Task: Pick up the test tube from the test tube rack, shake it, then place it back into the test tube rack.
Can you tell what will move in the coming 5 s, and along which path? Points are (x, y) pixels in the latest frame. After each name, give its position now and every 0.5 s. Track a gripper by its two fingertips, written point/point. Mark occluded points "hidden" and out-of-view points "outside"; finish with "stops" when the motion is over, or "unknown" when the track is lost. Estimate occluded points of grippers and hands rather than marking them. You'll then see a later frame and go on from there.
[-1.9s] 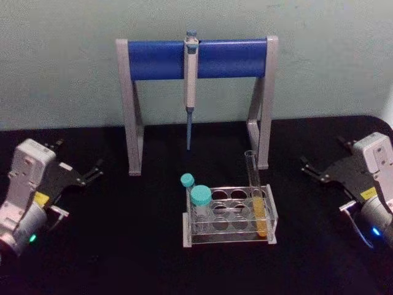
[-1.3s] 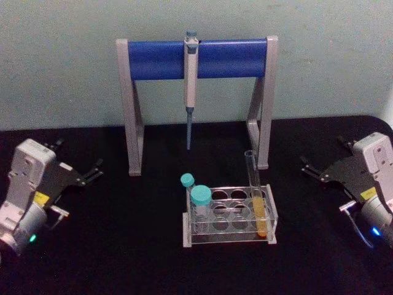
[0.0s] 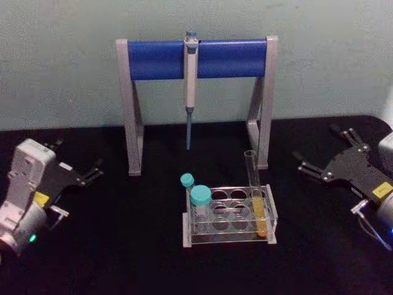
robot's right gripper: (297, 154)/(331, 127) (270, 173)/(298, 140) (250, 181)/(274, 149) (244, 179)/(267, 150) (241, 182)/(263, 154) (240, 183)/(261, 155) (239, 181)/(261, 154) (239, 181)/(261, 154) (242, 176)/(257, 157) (248, 170)/(253, 163) (248, 170)/(253, 163)

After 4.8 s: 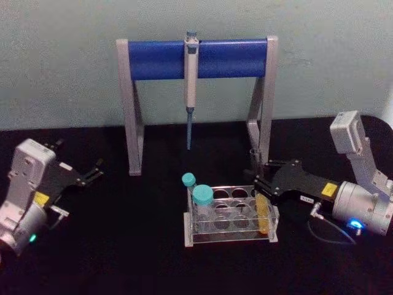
glass test tube with orange liquid: (260, 191) (260, 191) (262, 178) (265, 159) (268, 137) (262, 131) (255, 135) (278, 152) (278, 138) (269, 124) (260, 140)
robot's right gripper: (248, 170)/(253, 163) (248, 170)/(253, 163) (248, 164)/(253, 157) (257, 134)/(263, 127) (262, 114)/(268, 107) (254, 106)/(260, 100) (243, 114)/(249, 106) (265, 138)/(270, 129) (285, 110)/(292, 103) (258, 98)/(265, 92) (248, 123)/(252, 115)

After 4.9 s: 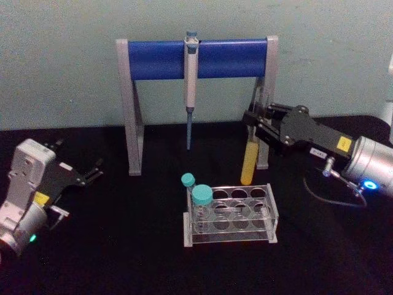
glass test tube with orange liquid: (254, 136) (281, 157) (281, 142) (261, 142) (256, 146) (270, 141) (272, 140) (269, 147) (269, 157) (269, 166) (269, 170)
robot's right gripper: (248, 114)/(252, 106) (272, 134)/(276, 126) (275, 115)/(281, 109) (249, 115)/(255, 109) (247, 140)/(251, 131) (274, 129)/(279, 121) (264, 116)/(269, 109) (260, 123)/(265, 116) (261, 134)/(265, 126) (261, 143)/(266, 136) (261, 148)/(266, 141)

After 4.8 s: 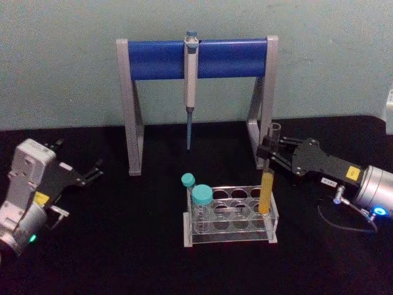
glass test tube with orange liquid: (269, 168) (268, 174) (266, 181) (264, 186) (263, 191) (263, 194) (263, 194) (262, 193) (257, 193) stops
robot's right gripper: (261, 146)/(266, 139) (260, 151)/(265, 144) (257, 159)/(261, 153) (255, 165)/(259, 158) (253, 171)/(257, 164) (253, 174)/(257, 167) (254, 174)/(258, 167) (254, 174)/(258, 167) (249, 179)/(260, 162) (247, 185)/(264, 157) (259, 155)/(280, 127)

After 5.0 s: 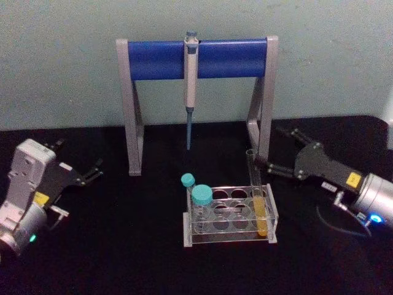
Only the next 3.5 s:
robot's right gripper: (259, 155)/(280, 127) (297, 124)/(332, 109) (290, 157)/(323, 142) stops

